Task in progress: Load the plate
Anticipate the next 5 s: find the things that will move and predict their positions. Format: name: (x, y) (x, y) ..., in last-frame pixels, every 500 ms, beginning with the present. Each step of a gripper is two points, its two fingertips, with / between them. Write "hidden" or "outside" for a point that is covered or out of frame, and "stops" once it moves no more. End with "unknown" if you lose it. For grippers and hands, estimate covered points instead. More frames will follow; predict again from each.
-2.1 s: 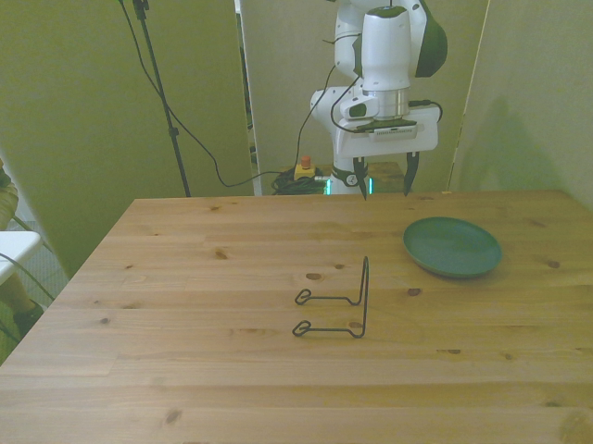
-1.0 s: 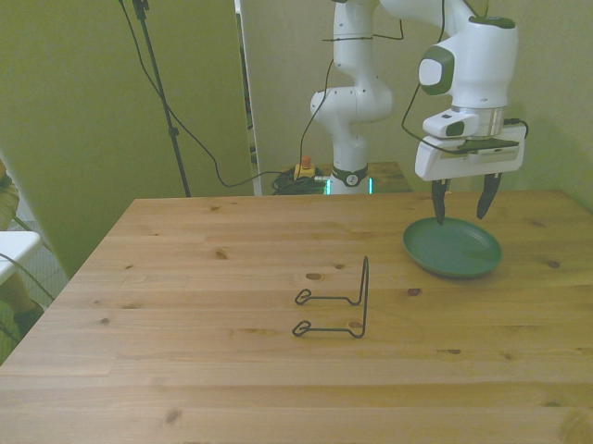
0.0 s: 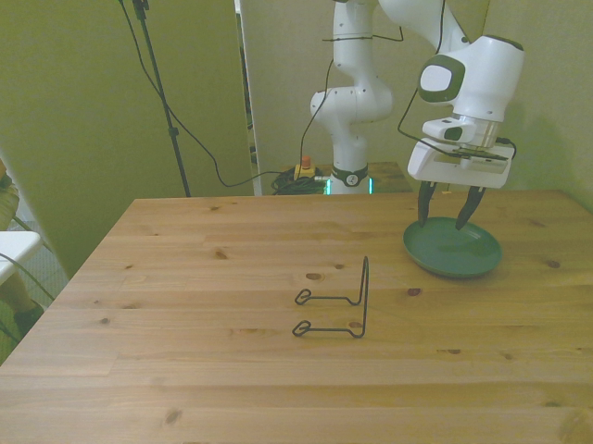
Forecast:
green plate: (452, 247) (452, 247) (452, 247) (452, 247) (452, 247) (452, 247) (452, 247) (452, 247) (448, 247) (440, 248) (433, 249)
robot gripper: (422, 227)/(458, 229) (435, 230)/(471, 232) (448, 233)/(484, 235) (458, 237)/(494, 239) (473, 239)/(509, 241) (477, 246)/(512, 247) (473, 249)/(507, 251) (463, 247)/(499, 250) (464, 248)/(493, 249) (465, 251)/(485, 247) (467, 253)/(475, 249)

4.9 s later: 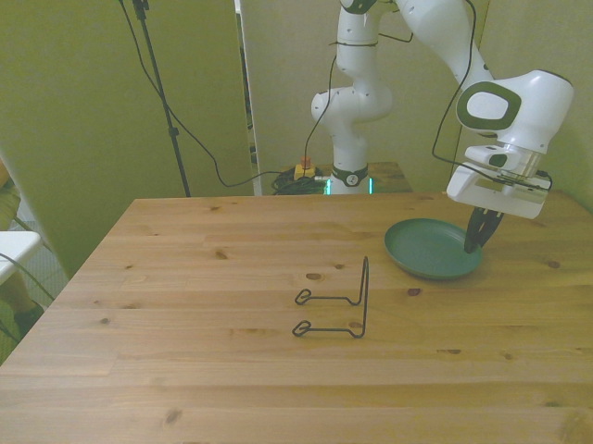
green plate: (433, 249) (432, 249) (434, 245) (434, 236) (426, 211) (412, 195) (388, 194) (360, 197) (332, 201) (301, 208) (328, 231)
robot gripper: (467, 253)/(475, 249) (468, 253)/(476, 249) (474, 241)/(481, 237) (480, 223)/(486, 219) (477, 190)/(484, 185) (465, 166)/(472, 161) (437, 157)/(444, 153) (402, 153)/(409, 152) (366, 149)/(373, 152) (332, 154)/(339, 157) (353, 174)/(361, 176)

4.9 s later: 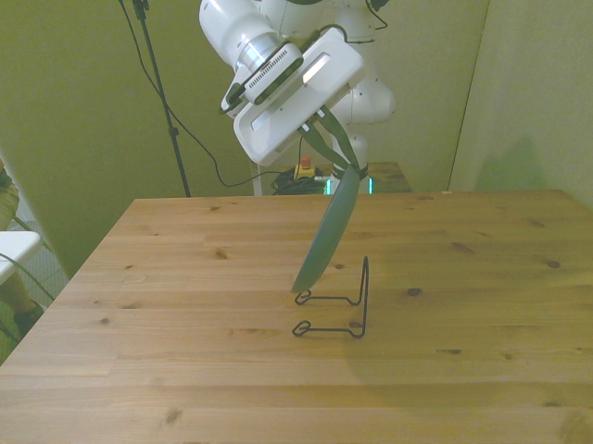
green plate: (328, 229) (330, 239) (332, 243) (330, 256) (328, 266) (332, 268) (335, 269) (338, 271) (342, 273) stops
robot gripper: (353, 172)/(360, 174) (353, 182)/(361, 182) (351, 188)/(359, 188) (348, 201)/(356, 201) (345, 212)/(354, 212) (350, 214)/(358, 214) (353, 216)/(361, 216) (354, 217)/(362, 217) (357, 220)/(365, 219) (358, 224)/(367, 223) (359, 232)/(375, 217)

